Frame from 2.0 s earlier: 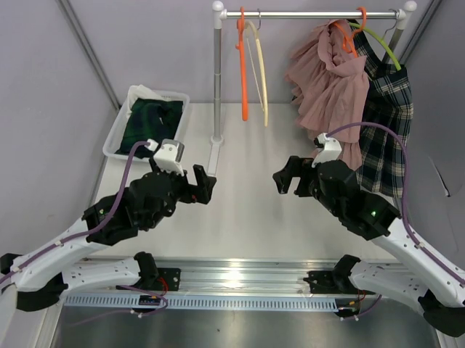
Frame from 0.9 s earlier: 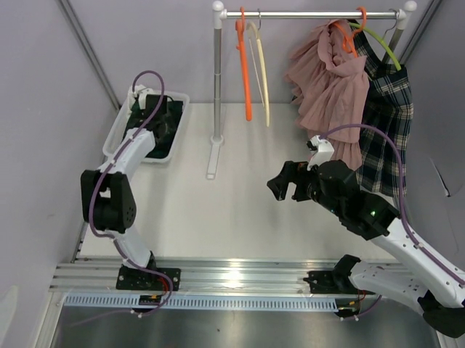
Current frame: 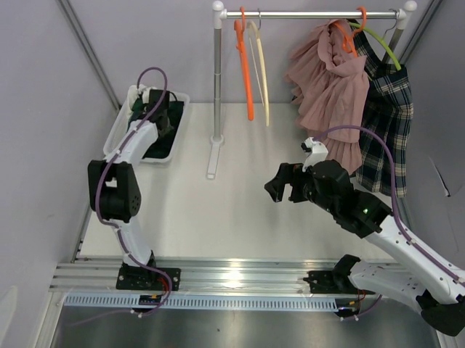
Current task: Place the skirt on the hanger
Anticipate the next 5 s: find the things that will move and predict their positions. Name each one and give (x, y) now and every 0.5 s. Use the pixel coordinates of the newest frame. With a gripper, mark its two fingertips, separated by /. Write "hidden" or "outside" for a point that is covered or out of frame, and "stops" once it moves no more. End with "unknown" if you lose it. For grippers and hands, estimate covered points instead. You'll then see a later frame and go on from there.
dark green plaid skirt: (153, 128) (154, 120) (169, 143) (196, 176) (205, 182) (206, 183) (206, 183) (208, 183) (235, 191) (248, 211) (251, 209)
robot's left gripper: (160, 131)/(160, 131) (148, 92)/(148, 92) (160, 84)/(160, 84) (200, 123)/(200, 123) (212, 127)/(212, 127) (216, 129)/(216, 129) (217, 130)/(217, 130) (215, 132)/(215, 132) (202, 138)/(202, 138) (202, 163)/(202, 163) (217, 200)/(218, 200)
robot's right gripper: (266, 186)/(290, 182) (262, 185)/(286, 181) (260, 181)/(284, 177) (243, 195)/(264, 187) (223, 218)/(246, 209) (218, 227)/(244, 218) (213, 227)/(239, 218) (234, 224)/(236, 224) (284, 185)/(284, 185) (296, 172)/(296, 172) (293, 209)/(294, 209)

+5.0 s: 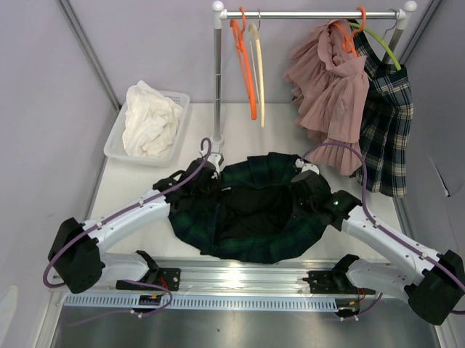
cream hanger: (258, 68) (259, 68) (258, 68) (257, 68) (255, 68) (254, 67) (263, 67) (266, 67) (271, 68) (281, 63) (292, 70)
robot's right gripper: (291, 209)/(294, 209) (280, 198)/(295, 198) (278, 105)/(296, 107) (262, 64)/(280, 66) (258, 50)/(277, 52) (246, 64)/(262, 64) (255, 66)/(269, 65) (259, 62)/(277, 60) (269, 62)/(274, 62) (277, 57)/(280, 57) (291, 50)/(294, 50)

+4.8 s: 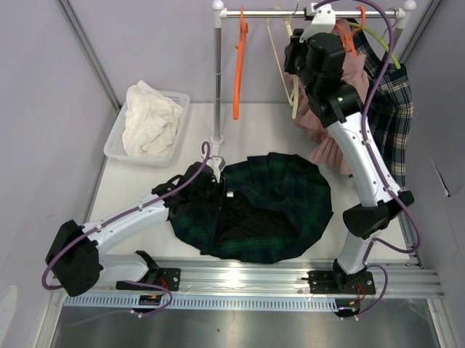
cream hanger: (288, 59) (299, 87) (307, 145) (302, 203) (298, 228) (292, 222) (288, 216) (271, 222) stops
robot's left gripper: (220, 201)/(228, 203) (220, 202)/(226, 204) (222, 200)/(225, 201) (218, 192)/(222, 193) (219, 190)/(223, 191) (219, 188)/(220, 189) (224, 186)/(225, 187) (222, 185)/(223, 185) (212, 187)/(224, 191) (215, 194)/(226, 198) (220, 193)/(220, 193)
robot's right gripper: (287, 48)/(291, 48) (299, 70)/(303, 70) (313, 139)/(316, 138) (314, 206)/(316, 205) (307, 225)/(308, 224) (300, 216)/(301, 215) (294, 209)/(296, 208) (274, 217)/(276, 216) stops

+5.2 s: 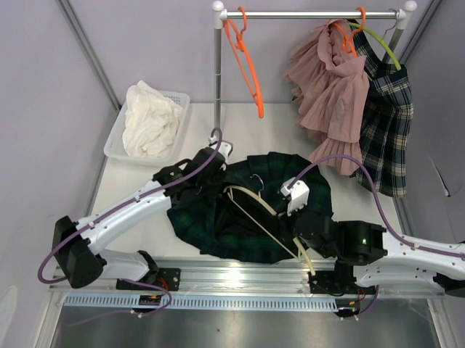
cream hanger: (268, 221) (262, 218) (254, 214) (254, 208) (254, 205) (254, 204) (252, 204) (251, 204) (248, 204) (242, 203) (240, 203)
robot's left gripper: (219, 186)/(219, 186) (221, 188)/(221, 188) (225, 189)/(225, 189) (215, 185)/(228, 192) (213, 178)/(229, 190) (227, 178)/(243, 189) (232, 170)/(249, 179) (241, 175)/(249, 180) (244, 180)/(244, 180) (237, 179)/(237, 179) (236, 178)/(236, 178)
robot's right gripper: (270, 217)/(273, 215) (263, 213)/(265, 212) (256, 210)/(258, 209) (255, 203)/(257, 201) (256, 201)/(258, 199) (254, 202)/(256, 200) (253, 202)/(255, 201) (252, 203)/(254, 201) (251, 202)/(257, 197) (269, 195)/(285, 192) (275, 232)/(289, 228)

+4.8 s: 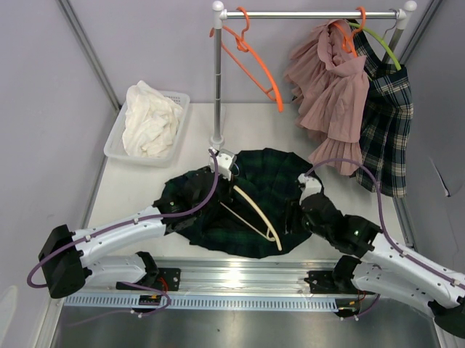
dark green plaid skirt: (243, 204) (242, 204) (242, 203) (240, 200) (239, 200) (239, 200) (238, 198) (234, 194) stops
cream hanger: (240, 203) (239, 203) (239, 202) (241, 188) (239, 181) (235, 177) (230, 175) (223, 174) (218, 171) (219, 172) (222, 178)
robot's left gripper: (236, 178)/(236, 178) (236, 178)/(236, 178) (235, 178)/(235, 178) (234, 162)/(234, 162) (230, 153)/(230, 153) (228, 151)/(228, 151) (221, 151)/(221, 151) (213, 154)/(213, 154) (206, 148)/(206, 148) (203, 147)/(203, 147) (215, 163)/(215, 163)
robot's right gripper: (277, 221)/(289, 220) (275, 238)/(290, 234) (284, 230)/(284, 230) (285, 218)/(285, 218) (286, 217)/(286, 217) (286, 212)/(286, 212) (285, 206)/(285, 206) (282, 195)/(282, 195) (278, 193)/(278, 193) (275, 192)/(275, 192) (278, 197)/(278, 197)

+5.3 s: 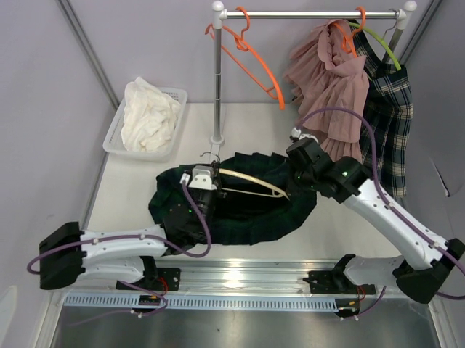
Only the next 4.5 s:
dark green plaid skirt: (233, 200) (253, 212) (259, 215) (252, 214) (248, 214) (244, 212) (232, 208) (230, 208) (232, 212) (234, 216)
cream hanger: (225, 180) (250, 183) (240, 190) (228, 187) (224, 181) (225, 181) (215, 183) (214, 185) (219, 189) (222, 194)
robot's left gripper: (219, 162)/(219, 162) (256, 174)/(256, 174) (235, 182)/(235, 182) (223, 172)/(223, 172) (216, 163)/(216, 163) (220, 163)/(220, 163) (209, 165)/(209, 165) (212, 167)/(212, 167) (216, 171)/(216, 171) (220, 173)/(220, 173)
robot's right gripper: (286, 188)/(286, 188) (304, 174)/(304, 174) (300, 172)/(300, 172) (300, 173)/(300, 173) (300, 184)/(300, 184) (294, 198)/(296, 199) (272, 212)/(289, 213) (245, 205)/(259, 199) (228, 192)/(237, 185) (226, 191)/(231, 186)

